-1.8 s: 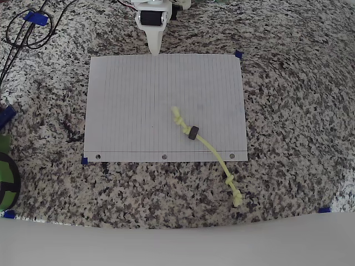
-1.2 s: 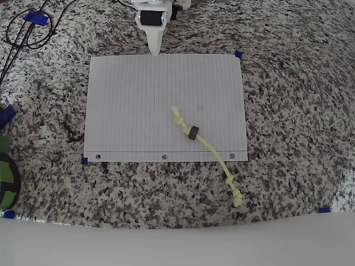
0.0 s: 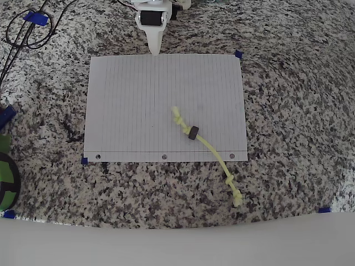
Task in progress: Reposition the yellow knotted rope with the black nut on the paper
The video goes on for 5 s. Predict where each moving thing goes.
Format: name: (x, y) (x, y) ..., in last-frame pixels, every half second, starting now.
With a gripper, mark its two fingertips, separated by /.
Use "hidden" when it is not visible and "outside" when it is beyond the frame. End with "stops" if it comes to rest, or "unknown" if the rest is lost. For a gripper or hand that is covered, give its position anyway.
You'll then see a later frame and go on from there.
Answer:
yellow knotted rope with black nut: (211, 149) (211, 149) (211, 149) (211, 149) (211, 149) (212, 149) (212, 149) (212, 149) (211, 151) (174, 156) (105, 104)
white gripper with green tips: (154, 54)/(155, 55) (159, 54)/(160, 55) (156, 70)/(160, 72) (155, 88)/(162, 91) (164, 115)/(172, 113) (169, 123)/(182, 118) (172, 124)/(191, 117) (174, 127)/(191, 121) (172, 126)/(185, 124) (157, 121)/(166, 123) (109, 75)/(114, 79)

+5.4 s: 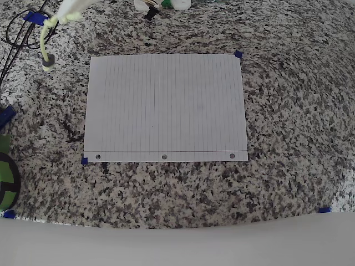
yellow knotted rope with black nut: (45, 32) (81, 55) (116, 80) (136, 86) (154, 89) stops
white gripper with green tips: (58, 18)/(58, 22) (89, 39)/(92, 42) (134, 55)/(141, 59) (160, 58)/(178, 59) (181, 58)/(211, 56) (157, 65)/(170, 69) (133, 73)/(138, 79) (120, 83)/(123, 89) (118, 88)/(121, 98) (118, 89)/(120, 99) (115, 90)/(117, 98)

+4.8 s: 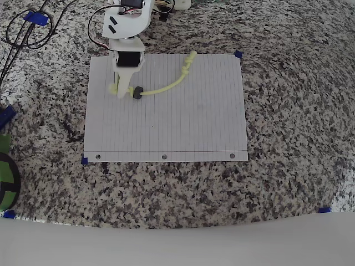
yellow knotted rope with black nut: (154, 89) (150, 91) (117, 84) (121, 64) (92, 61) (68, 69) (65, 71) (67, 67) (105, 76) (133, 81) (141, 80)
white gripper with green tips: (118, 90)/(120, 99) (111, 90)/(113, 97) (84, 66)/(84, 72) (89, 42)/(88, 46) (68, 38)/(66, 42) (53, 50)/(50, 55) (49, 53)/(51, 60) (53, 54)/(59, 57) (104, 59)/(115, 62) (155, 67)/(166, 65) (171, 68)/(180, 65)

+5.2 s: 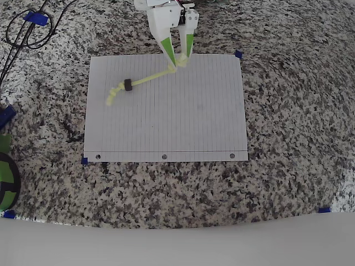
yellow knotted rope with black nut: (144, 80) (156, 78) (160, 80) (164, 83) stops
white gripper with green tips: (177, 69)/(186, 64) (186, 69)/(195, 68) (169, 73)/(176, 72) (153, 76)/(157, 76) (130, 72)/(132, 74) (137, 68)/(139, 70) (146, 60)/(148, 62) (154, 54)/(155, 55) (158, 53)/(159, 54) stops

